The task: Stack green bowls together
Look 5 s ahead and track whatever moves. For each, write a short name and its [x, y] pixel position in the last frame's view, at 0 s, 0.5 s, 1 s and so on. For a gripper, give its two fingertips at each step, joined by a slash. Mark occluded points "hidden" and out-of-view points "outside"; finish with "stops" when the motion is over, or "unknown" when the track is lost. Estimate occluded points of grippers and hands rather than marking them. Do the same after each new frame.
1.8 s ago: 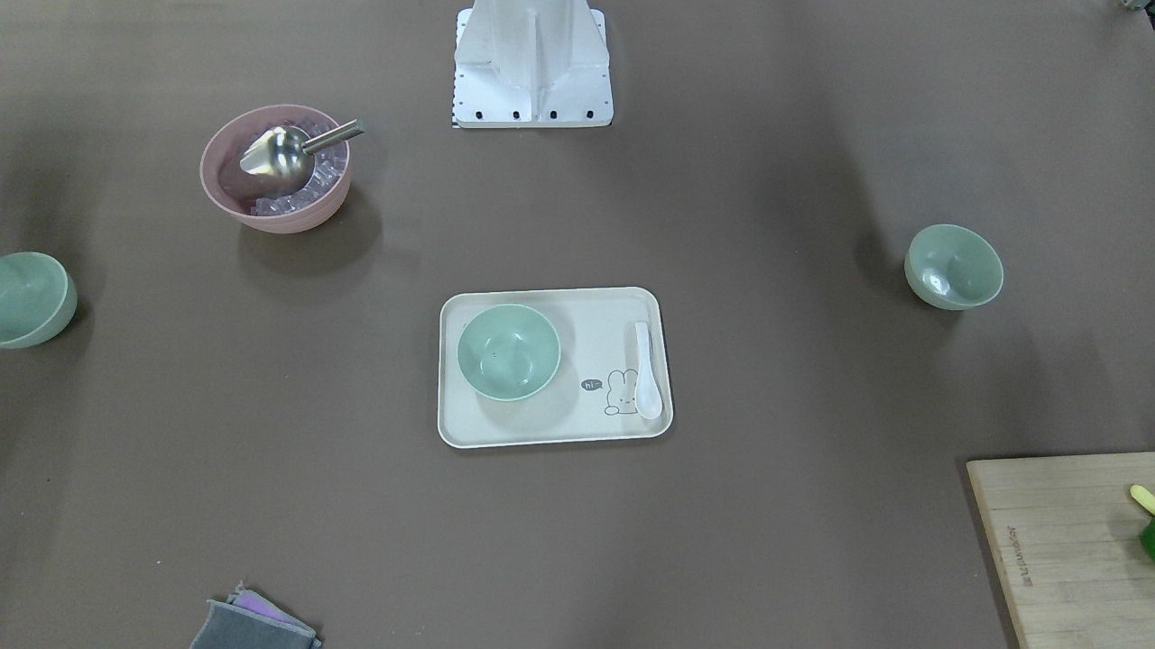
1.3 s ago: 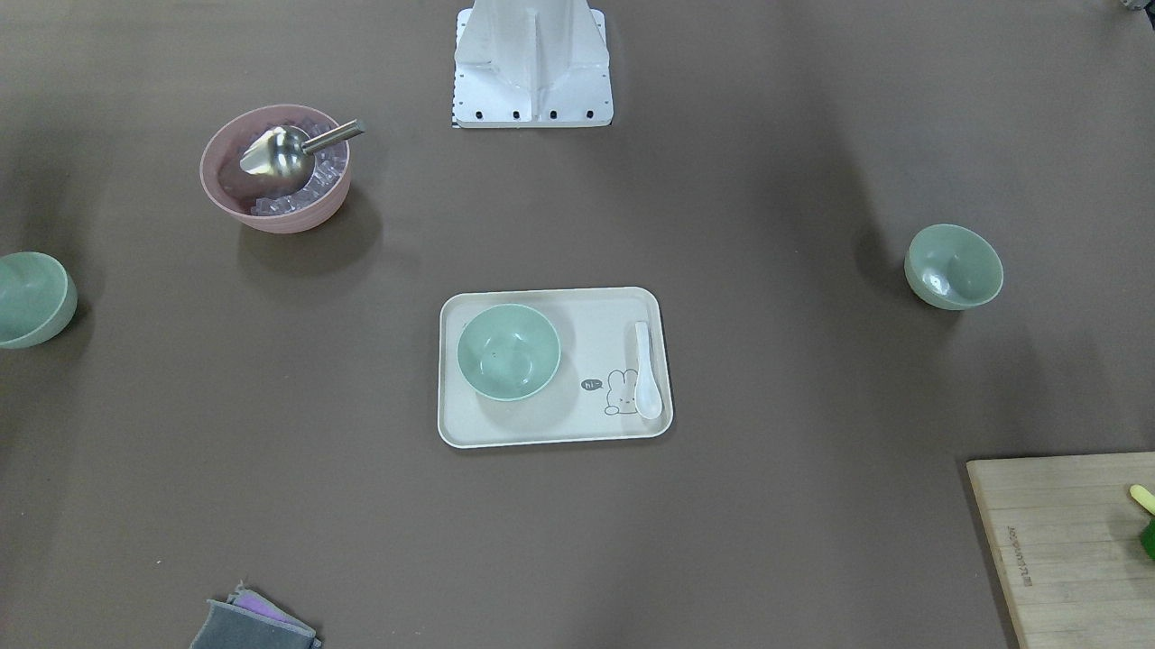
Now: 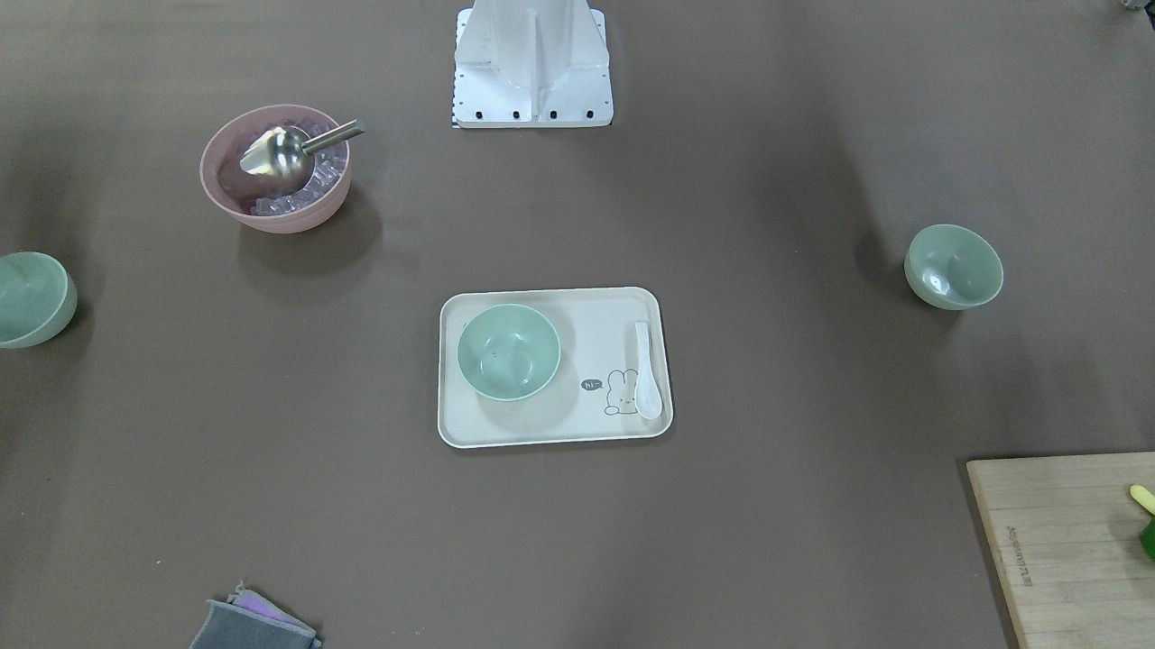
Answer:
green bowl: [27, 299] [27, 299] [27, 299] [27, 299] [27, 299] [40, 302] [97, 321] [203, 361] [346, 342] [437, 331] [485, 338]
green bowl: [953, 267] [953, 267] [953, 267] [953, 267] [953, 267] [953, 267] [950, 267] [944, 267] [893, 286] [818, 289] [740, 279]
robot's left gripper: outside outside outside outside/[1128, 222] [1129, 237]/[1075, 233] [1110, 242]/[1055, 239] [1040, 251]/[988, 248] [1002, 268]/[964, 265] [934, 290]/[932, 290] [852, 291]/[849, 291] [765, 275]/[763, 275]
robot's right gripper: outside outside outside outside [10, 288]/outside [2, 296]/outside [33, 343]/[29, 344] [140, 380]/[136, 380] [311, 332]/[307, 332] [424, 335]/[420, 334] [454, 338]/[451, 338]

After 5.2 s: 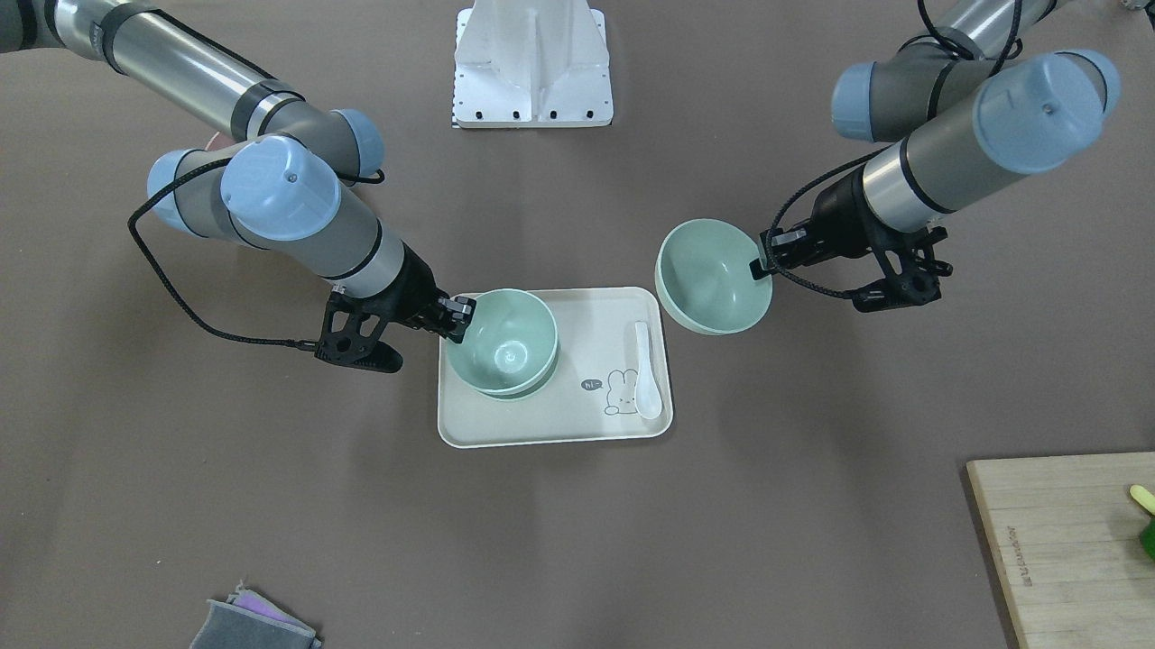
green bowl: [713, 276] [633, 277] [556, 284] [500, 302] [502, 315] [504, 329] [505, 341] stops
robot's left gripper: [756, 273]/[753, 273] [687, 267]/[685, 267] [602, 277]/[599, 277] [546, 298]/[544, 298] [540, 306]/[537, 306] [547, 316]/[544, 316] [556, 327]/[542, 327] [621, 329]/[559, 332] [841, 303]/[782, 295] [1085, 241]/[1018, 225] outside/[1115, 205]
robot's right gripper: [459, 338]/[456, 337] [459, 345]/[423, 340] [325, 370]/[265, 363] [207, 386]/[147, 385] [177, 388]/[115, 389] [175, 388]/[113, 389] [175, 387]/[113, 389] [142, 393]/[80, 394] outside outside outside

